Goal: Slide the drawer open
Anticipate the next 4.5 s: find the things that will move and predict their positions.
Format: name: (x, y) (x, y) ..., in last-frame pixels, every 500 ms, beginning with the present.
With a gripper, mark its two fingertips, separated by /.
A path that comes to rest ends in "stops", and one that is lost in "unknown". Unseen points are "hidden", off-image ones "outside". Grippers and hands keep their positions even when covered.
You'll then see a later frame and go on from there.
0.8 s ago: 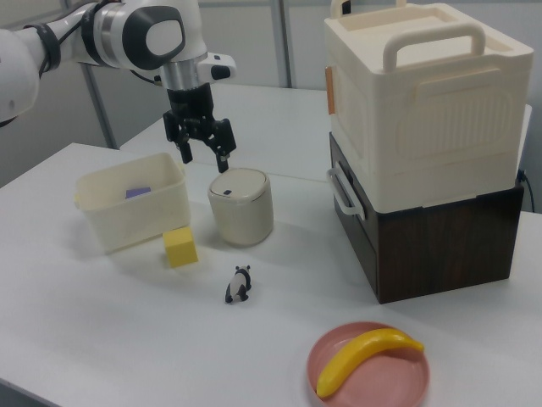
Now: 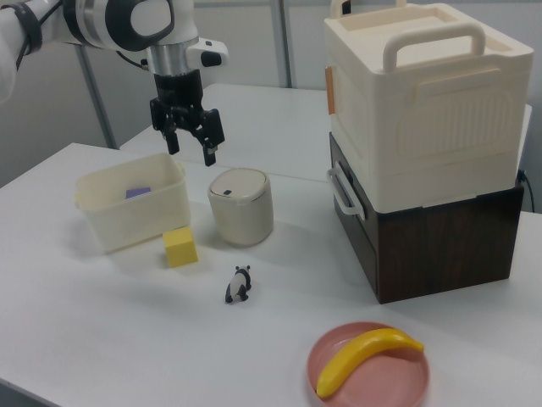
wooden drawer with white handle: (396, 192) (396, 192) (396, 192) (395, 192) (394, 192) (389, 193) (362, 199) (345, 203) (337, 204) (337, 204)
gripper: (210, 164)/(176, 154) (235, 169)/(195, 162) (334, 175)/(291, 179) (356, 188)/(317, 196) (345, 202)/(311, 213) (334, 202)/(302, 214) (302, 205)/(270, 217) (268, 200)/(236, 212) (229, 176)/(189, 180) (204, 180)/(175, 170)

